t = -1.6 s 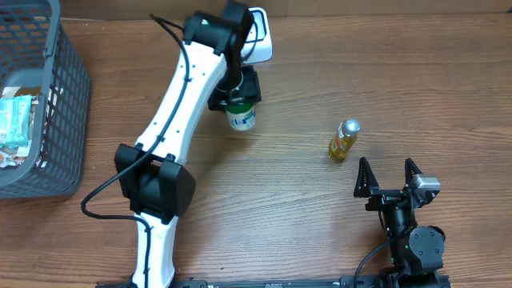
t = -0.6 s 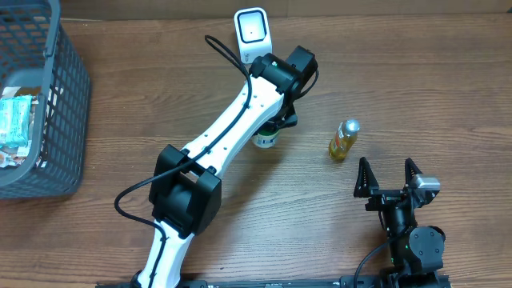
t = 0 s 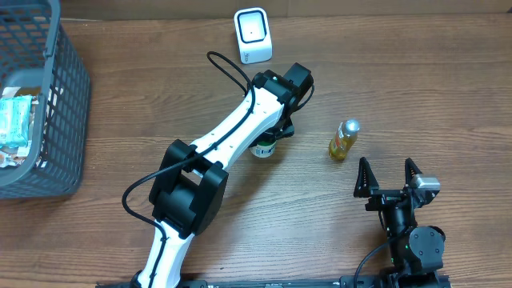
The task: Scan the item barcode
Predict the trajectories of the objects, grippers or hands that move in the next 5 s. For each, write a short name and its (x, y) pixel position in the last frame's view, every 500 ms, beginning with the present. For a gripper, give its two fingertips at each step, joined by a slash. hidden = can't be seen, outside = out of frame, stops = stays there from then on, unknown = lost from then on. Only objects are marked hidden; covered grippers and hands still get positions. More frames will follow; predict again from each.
green-lidded white jar: (264, 140) (266, 139) (269, 138) (270, 138) (270, 138) (270, 138) (270, 138) (270, 138) (270, 138) (279, 139) (294, 140)
small teal tissue pack: hidden hidden hidden (269, 126) (269, 126) (269, 125) (269, 124) (265, 121) (246, 116) (240, 123) (244, 135)
robot's left gripper: (252, 140)/(274, 133) (258, 134)/(281, 129) (251, 137)/(287, 131) (247, 113)/(286, 111) (251, 115)/(278, 113) (250, 118)/(273, 116) (254, 124)/(272, 124) (262, 122)/(262, 122) (235, 113)/(235, 113) (249, 132)/(249, 132) (282, 135)/(282, 135)

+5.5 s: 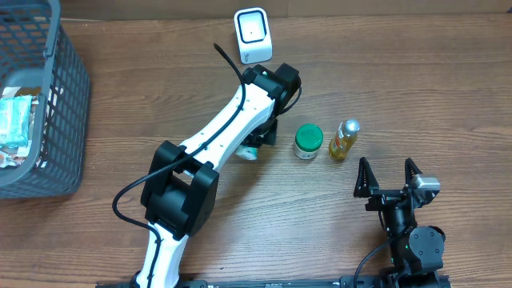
small teal tissue pack: (249, 147) hidden (209, 135) (212, 139) hidden hidden (207, 154) (215, 157) (221, 159) stops
robot's left gripper: (243, 143)/(243, 143) (211, 137)/(212, 137) (200, 144)/(200, 144) (201, 148)/(207, 151) (201, 151)/(215, 159) (204, 132)/(232, 141) (197, 144)/(219, 146) (214, 156)/(234, 156) (213, 153)/(232, 153) (208, 150)/(219, 150) (207, 158)/(220, 158)

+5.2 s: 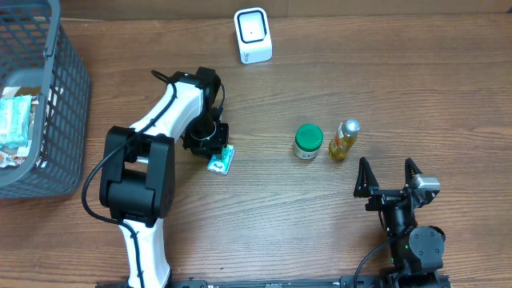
small teal tissue pack: (221, 158) (222, 158) (210, 150) hidden hidden (212, 136) (213, 137) (214, 139) (215, 140) hidden hidden
robot's left gripper: (212, 158)/(220, 157) (217, 158)/(217, 158) (206, 147)/(206, 147) (206, 131)/(206, 131) (202, 140)/(202, 140) (201, 142)/(201, 142) (205, 142)/(205, 142) (206, 145)/(207, 145) (204, 147)/(210, 149) (209, 141)/(219, 143) (206, 137)/(236, 148)

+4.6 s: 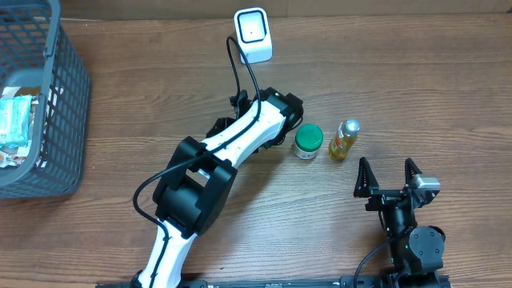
small teal tissue pack: hidden hidden (214, 150) (212, 150) (213, 150) (219, 148) (235, 144) (259, 145) (274, 147) (276, 146) (281, 142)
robot's left gripper: (207, 137)/(224, 141) (202, 138)/(233, 148) (201, 141)/(233, 149) (199, 145)/(232, 151) (209, 154)/(220, 155) (213, 149)/(220, 150) (232, 144)/(240, 144) (258, 148)/(269, 146) (269, 149)/(281, 146) (270, 148)/(282, 146) (277, 145)/(289, 142)

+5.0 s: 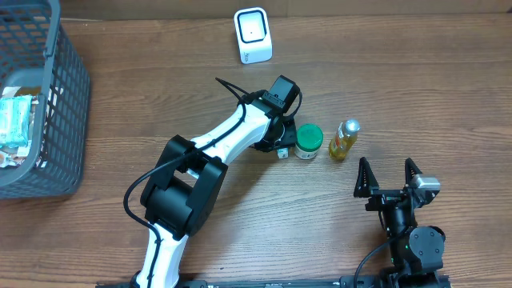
large teal wipes packet: (14, 121) (14, 121) (14, 121) (14, 121) (14, 121) (14, 121) (14, 121) (14, 122) (15, 126) (17, 135) (18, 140)
robot's left gripper: (277, 145)/(289, 142) (273, 143)/(292, 139) (267, 130)/(290, 124) (246, 86)/(267, 81) outside outside/(42, 13) outside/(10, 82) (6, 130)/(46, 115) (12, 130)/(52, 118) (31, 137)/(44, 134) (33, 133)/(33, 132)

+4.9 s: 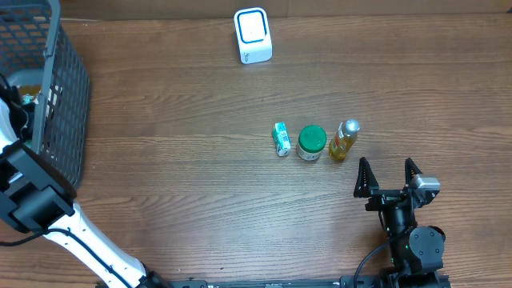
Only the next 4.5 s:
beige plastic food pouch: (16, 124) (10, 110) (2, 70) (85, 114) (140, 162) (140, 162) (140, 162) (140, 162) (158, 162) (166, 162)
large teal wipes packet: (18, 140) hidden (34, 167) (35, 169) hidden hidden hidden (34, 169) stops
robot's left gripper: (37, 136)/(37, 136) outside outside (42, 67)/(42, 67) (128, 80)/(128, 80) (149, 115)/(150, 115) (154, 148)/(158, 147) (146, 157)/(149, 157) (157, 167)/(160, 166) (173, 167)/(176, 166)

